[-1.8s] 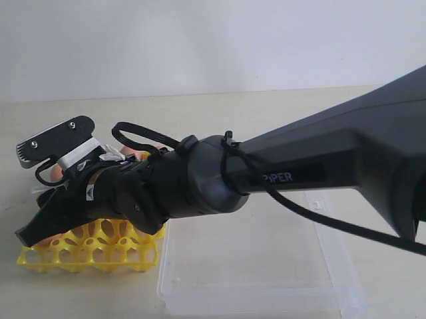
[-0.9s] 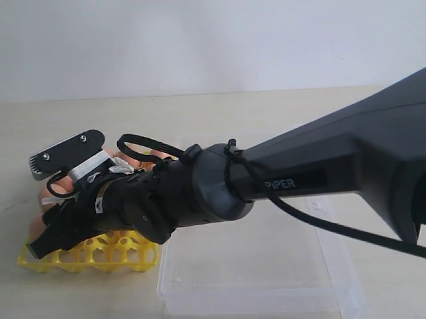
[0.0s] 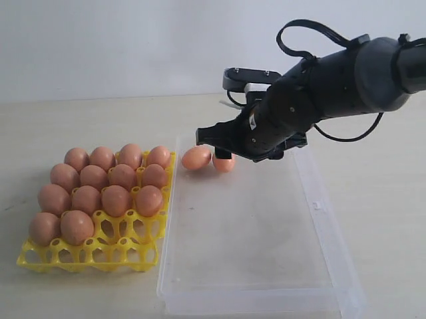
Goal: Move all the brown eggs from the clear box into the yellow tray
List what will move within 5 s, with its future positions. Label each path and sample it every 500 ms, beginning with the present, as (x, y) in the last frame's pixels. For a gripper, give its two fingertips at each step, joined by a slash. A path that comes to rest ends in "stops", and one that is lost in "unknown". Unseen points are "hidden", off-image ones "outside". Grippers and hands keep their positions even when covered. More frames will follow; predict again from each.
brown egg: (224, 161) (224, 161) (181, 174) (138, 187) (95, 201) hidden hidden (109, 229) stops
robot's right gripper: (218, 152)/(252, 153) (210, 149)/(240, 151) (217, 156)/(241, 155) (145, 131)/(175, 118) (73, 208)/(105, 186) (73, 219)/(104, 200) (81, 221)/(118, 201) (158, 156)/(195, 149) (205, 139)/(235, 148) (196, 138)/(224, 148) (190, 149)/(219, 159)

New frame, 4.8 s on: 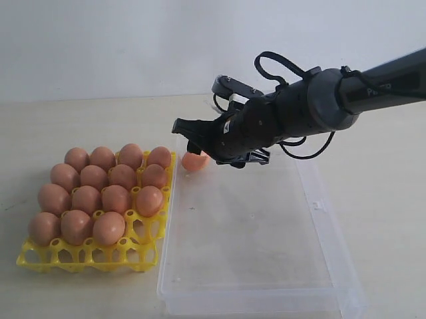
brown egg: (196, 158) (196, 158) (195, 158) (200, 160) (170, 159) hidden hidden hidden (144, 227) stops
robot's right gripper: (190, 147)/(219, 157) (187, 149)/(215, 159) (184, 151)/(211, 160) (185, 153)/(211, 159) (166, 143)/(196, 131) (107, 209)/(137, 181) (114, 231)/(142, 202) (116, 233)/(147, 197) (208, 135)/(208, 135) outside outside

